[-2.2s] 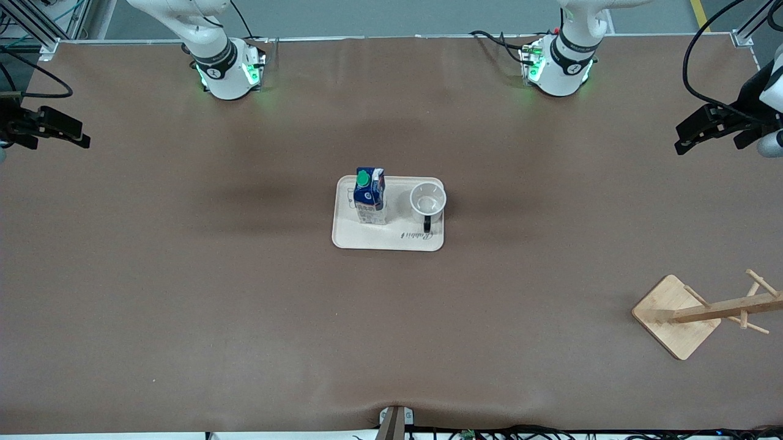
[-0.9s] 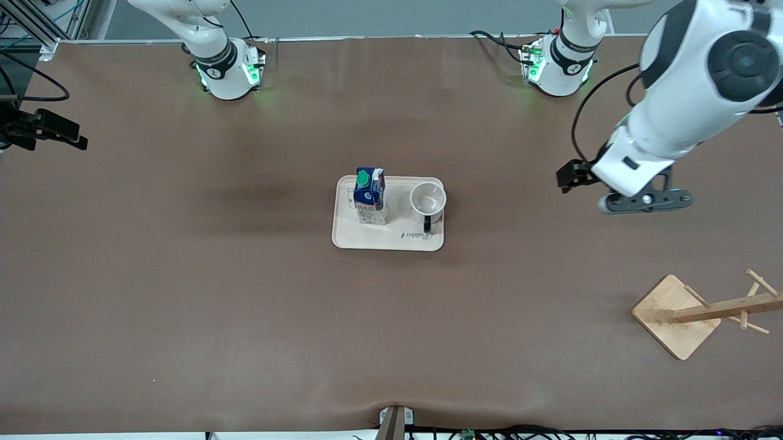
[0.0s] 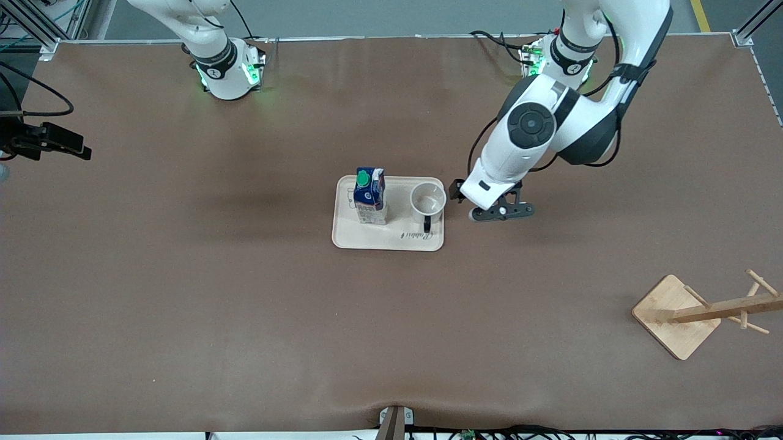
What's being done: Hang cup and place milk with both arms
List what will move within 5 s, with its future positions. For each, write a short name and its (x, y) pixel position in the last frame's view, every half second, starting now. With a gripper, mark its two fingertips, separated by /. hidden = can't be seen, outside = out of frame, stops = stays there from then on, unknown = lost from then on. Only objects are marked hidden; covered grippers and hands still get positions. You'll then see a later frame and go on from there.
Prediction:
white smiley mug with black handle: (427, 203) (427, 203) (427, 203) (427, 203) (454, 222) (480, 241) (520, 249) (572, 244) (630, 234) (681, 228) (719, 224)
robot's left gripper: (460, 199)/(495, 196) (442, 203)/(472, 199) (432, 197)/(453, 193) (440, 199)/(446, 198) (447, 216)/(449, 215) (486, 232)/(489, 231) (542, 241)/(545, 240) (591, 236)/(594, 235) (654, 228)/(657, 228) (705, 225)/(708, 226) (756, 219)/(760, 220)
robot's right gripper: (42, 155)/(88, 155) (46, 157)/(92, 157) (66, 171)/(109, 171) (76, 170)/(117, 170) (82, 181)/(123, 179) (144, 188)/(183, 180) (235, 173)/(277, 167) (308, 177)/(346, 177) (343, 176)/(379, 178) (349, 178)/(385, 180) (356, 177)/(390, 179)

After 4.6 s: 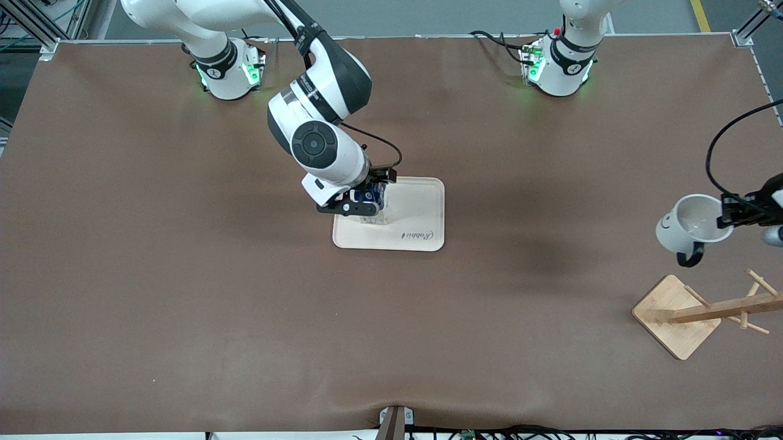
blue and white milk carton: (371, 197) (371, 197) (370, 195) (304, 193) (256, 198) (211, 205) (166, 211) stops
white smiley mug with black handle: (692, 226) (728, 223) (741, 232) (745, 238) (741, 255) (736, 274) (731, 294) (732, 287) (735, 278) (731, 290) (734, 280)
robot's left gripper: (720, 224)/(724, 225) (760, 221)/(764, 221) (772, 228)/(776, 229) (775, 236)/(779, 236) (777, 248)/(781, 248) (778, 259)/(782, 259) (768, 256)/outside (718, 229)/(765, 226) (685, 207)/(731, 200) (688, 206)/(736, 199) (694, 196)/(745, 189)
robot's right gripper: (350, 178)/(386, 179) (360, 178)/(392, 179) (363, 177)/(383, 179) (294, 174)/(313, 179) (202, 187)/(222, 189) (145, 195)/(164, 198) (142, 198)/(160, 199) (138, 199)/(156, 199) (130, 197)/(163, 197) (117, 202)/(152, 202) (28, 230)/(78, 229)

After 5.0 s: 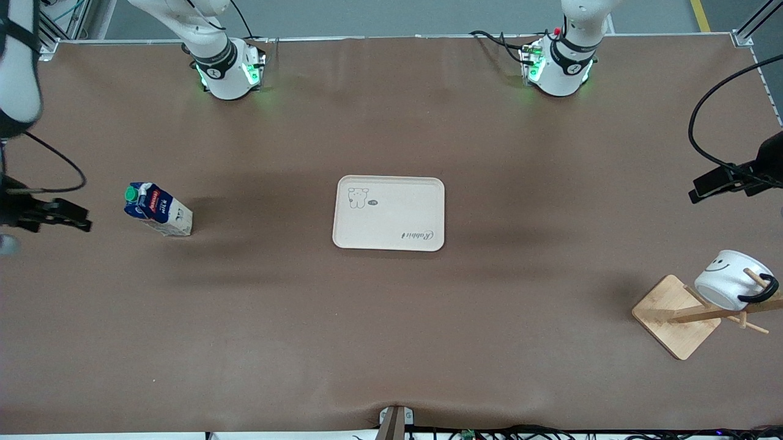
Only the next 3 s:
robot's left gripper: (694, 197)/(744, 191) (683, 168)/(736, 162) (683, 146)/(737, 140) (673, 151)/(725, 145) (669, 158)/(722, 153) (676, 159)/(729, 154) (675, 158)/(729, 154)
robot's right gripper: (36, 229)/(84, 228) (24, 182)/(81, 177) (33, 158)/(87, 153) (35, 147)/(87, 144) (12, 136)/(65, 135) stops

